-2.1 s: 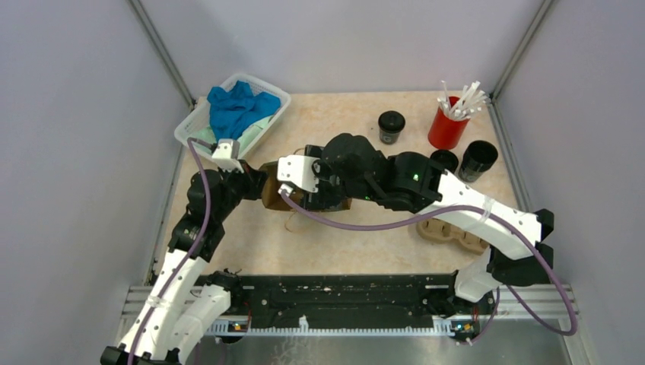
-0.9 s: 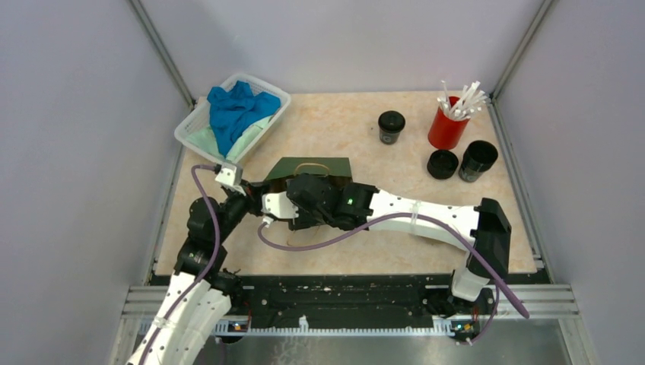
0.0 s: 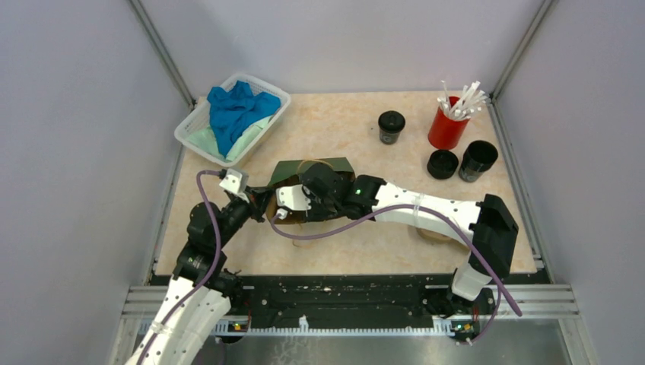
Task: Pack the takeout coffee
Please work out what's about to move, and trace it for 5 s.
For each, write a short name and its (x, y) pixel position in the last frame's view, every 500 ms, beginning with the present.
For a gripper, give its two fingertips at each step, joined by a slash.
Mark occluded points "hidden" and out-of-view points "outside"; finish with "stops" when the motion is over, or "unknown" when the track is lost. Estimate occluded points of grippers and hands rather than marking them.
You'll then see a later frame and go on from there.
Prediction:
robot's right gripper: (323, 202)/(321, 179) (326, 198)/(323, 176) (330, 190)/(329, 168) (326, 191)/(324, 169) (327, 192)/(324, 170) (323, 189)/(320, 168) (322, 186)/(320, 165) (325, 186)/(323, 165) (331, 188)/(328, 167) stops

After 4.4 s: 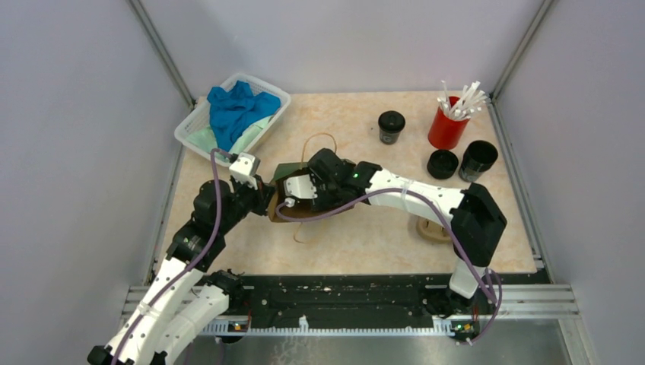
robot's left gripper: (276, 186)/(276, 186) (279, 185)/(279, 185) (281, 187)/(281, 187) (282, 187)/(282, 187) (282, 188)/(282, 188) (280, 184)/(280, 184) (277, 181)/(277, 181) (267, 176)/(267, 176) (266, 176)/(266, 176) (265, 176)/(265, 176) (267, 170)/(267, 170)
robot's right gripper: (329, 194)/(326, 172) (331, 193)/(327, 171) (330, 190)/(329, 169) (330, 189)/(328, 167) (332, 185)/(330, 164) (329, 190)/(327, 168) (327, 210)/(326, 188) (323, 216)/(322, 195) (307, 217)/(306, 197) (312, 220)/(315, 196) (312, 218)/(320, 189)

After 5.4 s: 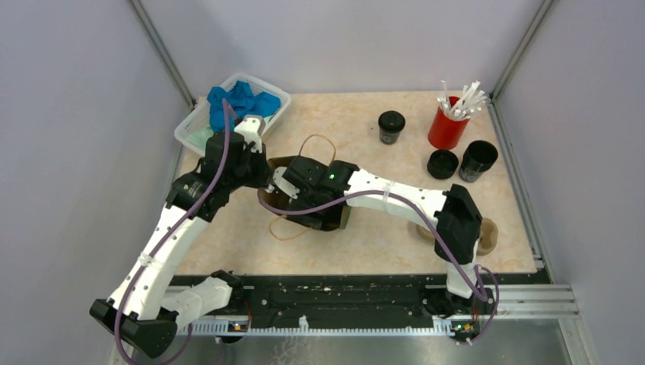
green paper bag: (305, 193) (305, 195) (303, 195) (306, 198) (308, 201) (298, 196) (287, 192) (287, 187) (293, 186) (298, 185) (299, 187)
black coffee cup with white lettering: hidden hidden hidden hidden (326, 208) hidden (300, 197) hidden hidden hidden hidden
brown cardboard cup carrier: hidden hidden hidden hidden (312, 197) hidden (288, 184) (286, 184) hidden hidden hidden
robot's left gripper: (271, 170)/(271, 170) (274, 167)/(274, 167) (274, 160)/(274, 160) (277, 173)/(277, 173) (271, 171)/(271, 171) (269, 161)/(269, 161) (258, 158)/(258, 158) stops
robot's right gripper: (312, 220)/(322, 190) (311, 224)/(323, 193) (309, 225)/(325, 195) (304, 207)/(317, 174) (304, 182)/(330, 151) (318, 188)/(348, 165) (311, 205)/(322, 183) (292, 200)/(294, 194) (296, 196)/(297, 190) (297, 197)/(299, 191) (307, 202)/(308, 191)

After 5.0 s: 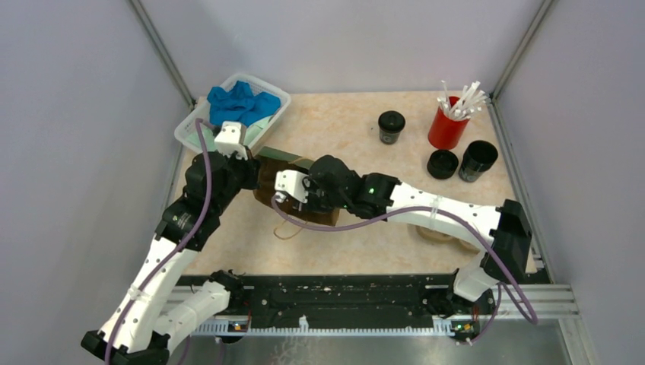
green paper bag: (299, 187) (301, 186) (301, 185) (301, 184) (301, 184) (301, 184) (304, 185) (309, 185) stops
robot's left gripper: (260, 160)/(260, 160) (264, 161)/(264, 161) (268, 163)/(268, 163) (269, 164)/(269, 164) (264, 163)/(264, 163) (265, 160)/(265, 160) (268, 171)/(268, 171) (275, 176)/(276, 176) (264, 161)/(287, 155) (285, 141)/(295, 148) (294, 141)/(297, 147)
robot's right gripper: (307, 202)/(308, 191) (300, 205)/(301, 185) (297, 201)/(298, 173) (294, 195)/(295, 170) (293, 191)/(294, 173) (295, 193)/(298, 174) (294, 182)/(303, 162) (286, 160)/(300, 141) (318, 112)/(336, 103) (316, 98)/(325, 99) (313, 99)/(318, 104)

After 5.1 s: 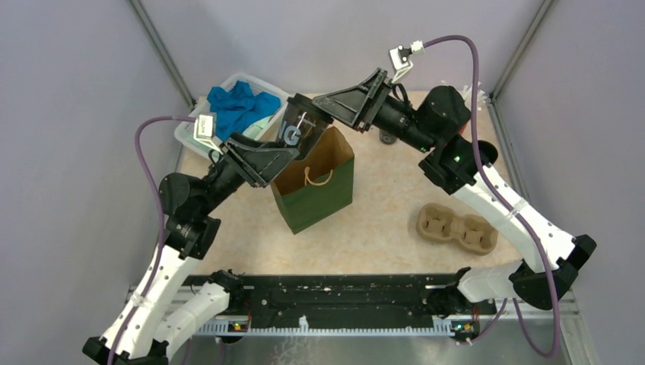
black coffee cup with white lettering: (302, 126) (306, 143) (316, 174) (321, 181) (321, 181) (321, 182) (318, 185) (323, 180) (348, 159) (354, 145) (341, 145)
robot's left gripper: (296, 142)/(297, 147) (296, 154)/(299, 161) (303, 180)/(306, 192) (307, 187)/(309, 198) (309, 188)/(311, 198) (309, 190)/(311, 200) (306, 193)/(310, 203) (284, 181)/(299, 187) (250, 187)/(271, 169) (266, 175)/(276, 170) (281, 156)/(281, 156)
robot's right gripper: (314, 100)/(319, 104) (359, 120)/(368, 114) (359, 163)/(354, 157) (346, 171)/(343, 165) (341, 173)/(339, 168) (338, 176)/(337, 171) (334, 176)/(334, 171) (331, 176)/(336, 173) (362, 152)/(377, 144) (369, 141)/(387, 126) (344, 152)/(354, 128)

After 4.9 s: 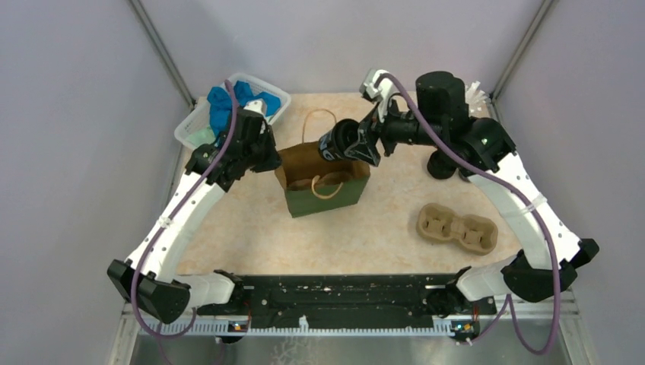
green paper bag: (322, 178) (321, 183) (320, 187) (322, 187) (319, 185) (320, 185) (319, 191) (318, 197) (316, 197) (314, 196) (312, 194)
black coffee cup with white lettering: (341, 141) (341, 169) (341, 192) hidden hidden hidden hidden hidden hidden hidden hidden
robot's left gripper: (280, 160)/(280, 160) (282, 155)/(282, 155) (284, 158)/(284, 158) (284, 166)/(284, 166) (283, 168)/(283, 168) (284, 169)/(284, 169) (285, 178)/(285, 178) (285, 185)/(285, 185) (274, 184)/(274, 184) stops
robot's right gripper: (346, 149)/(357, 127) (329, 188)/(333, 159) (344, 203)/(350, 174) (324, 199)/(328, 172) (325, 212)/(326, 186) (325, 207)/(327, 182) (331, 206)/(331, 183) (337, 209)/(335, 187) (329, 205)/(328, 183) (329, 200)/(331, 178) (329, 196)/(332, 174)

